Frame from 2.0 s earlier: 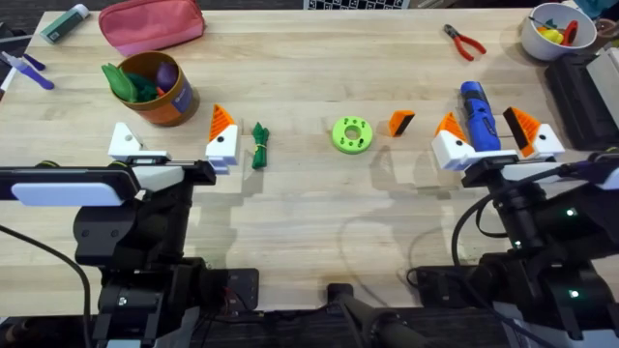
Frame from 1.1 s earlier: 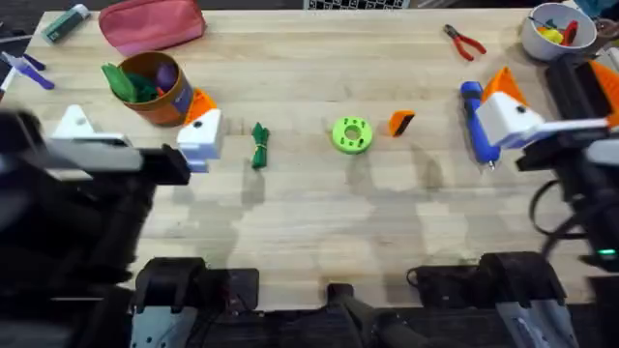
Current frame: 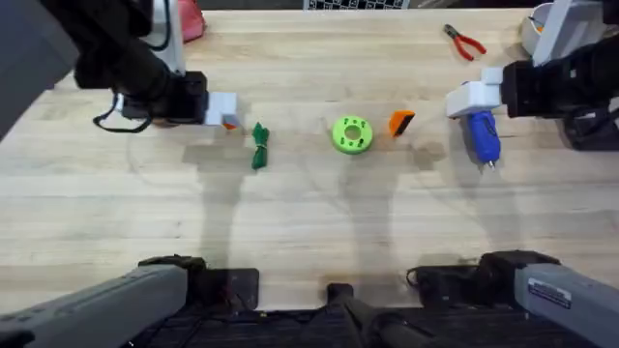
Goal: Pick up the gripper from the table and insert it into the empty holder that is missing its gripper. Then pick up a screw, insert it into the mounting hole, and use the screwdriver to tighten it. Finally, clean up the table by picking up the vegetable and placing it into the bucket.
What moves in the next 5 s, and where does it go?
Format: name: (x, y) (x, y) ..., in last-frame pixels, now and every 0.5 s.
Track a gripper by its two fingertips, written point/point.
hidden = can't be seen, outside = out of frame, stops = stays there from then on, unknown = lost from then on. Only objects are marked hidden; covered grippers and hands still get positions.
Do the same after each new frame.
left gripper: (145, 118)/(228, 128) (193, 128)/(263, 142) (208, 138)/(266, 151) (226, 138)/(251, 148) (218, 117)/(239, 125) (174, 109)/(256, 117) (152, 76)/(256, 82) (136, 43)/(249, 47) (121, 15)/(242, 15) (122, 48)/(239, 54) (140, 88)/(247, 99)

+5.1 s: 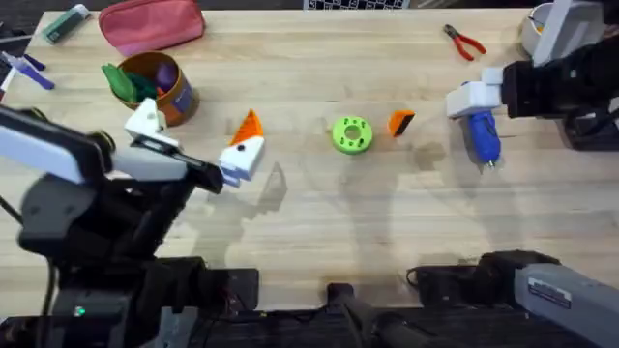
left gripper: (149, 99)/(252, 109) (180, 113)/(272, 135) (210, 110)/(297, 157) (241, 134)/(310, 185) (252, 138)/(315, 203) stops
right gripper: (454, 117)/(537, 114) (454, 117)/(537, 114) (454, 117)/(537, 114) (454, 117)/(537, 114) (454, 117)/(537, 114) (454, 117)/(537, 114) (454, 117)/(537, 114) (454, 117)/(537, 114) (428, 130)/(486, 122) (389, 122)/(440, 111) (384, 122)/(430, 113)

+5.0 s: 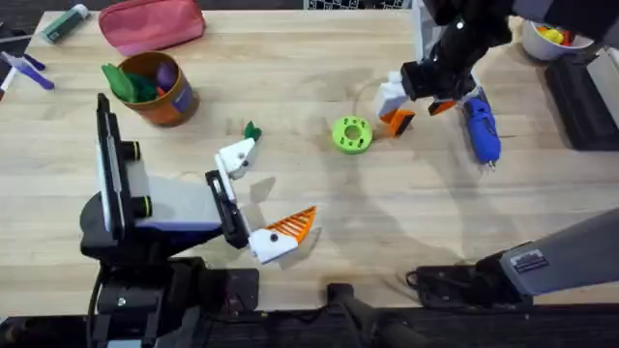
orange gripper finger with black pad: (400, 123) (400, 123) (400, 123) (401, 122) (407, 97) (384, 51) (334, 70) (327, 124) (315, 152) (285, 166) (274, 162)
right gripper: (384, 122)/(430, 113) (385, 122)/(426, 114) (393, 122)/(416, 118) (399, 120)/(410, 119) (406, 93)/(418, 96) (383, 47)/(392, 59) (346, 75)/(352, 83) (339, 124)/(344, 134) (328, 148)/(334, 158) (301, 157)/(307, 166) (292, 152)/(299, 161)

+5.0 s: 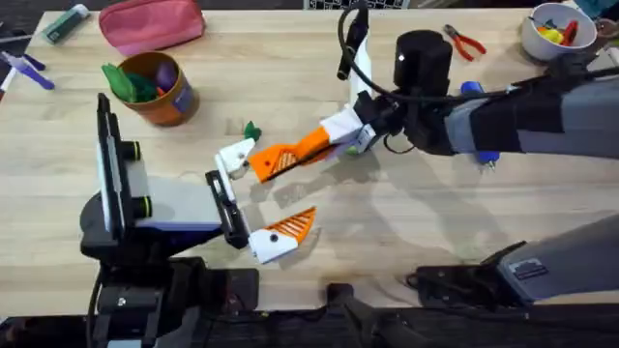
orange gripper finger with black pad: (274, 162) (272, 162) (271, 161) (268, 157) (260, 157) (256, 158) stops
right gripper: (292, 152)/(299, 161) (289, 153)/(296, 162) (288, 152)/(295, 162) (282, 148)/(290, 158) (272, 147)/(280, 158) (266, 149)/(274, 159) (266, 147)/(274, 157) (267, 145)/(275, 156) (264, 146)/(272, 156) stops

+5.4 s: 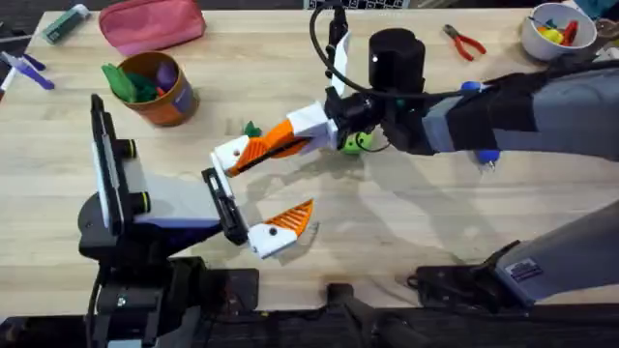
right gripper: (261, 144)/(269, 155) (261, 144)/(269, 155) (261, 145)/(269, 156) (261, 145)/(269, 156) (258, 136)/(275, 154) (277, 118)/(297, 142) (326, 104)/(355, 123) (355, 110)/(401, 112) (354, 125)/(401, 115) (345, 139)/(384, 124) (346, 150)/(379, 135)

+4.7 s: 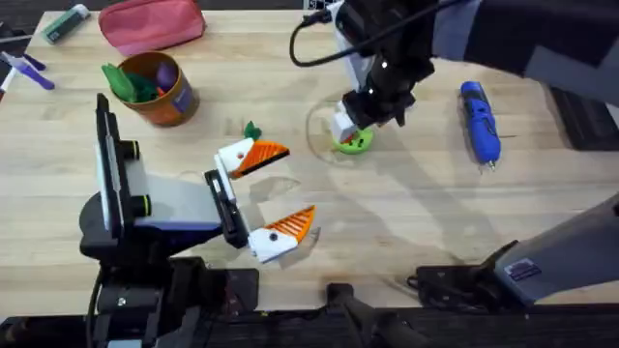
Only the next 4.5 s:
right gripper: (342, 144)/(378, 127) (346, 150)/(377, 136) (347, 150)/(371, 139) (350, 146)/(366, 140) (354, 142)/(361, 141) (351, 109)/(356, 109) (311, 114)/(316, 114) (269, 138)/(274, 138) (248, 153)/(253, 153) (241, 156)/(246, 156)

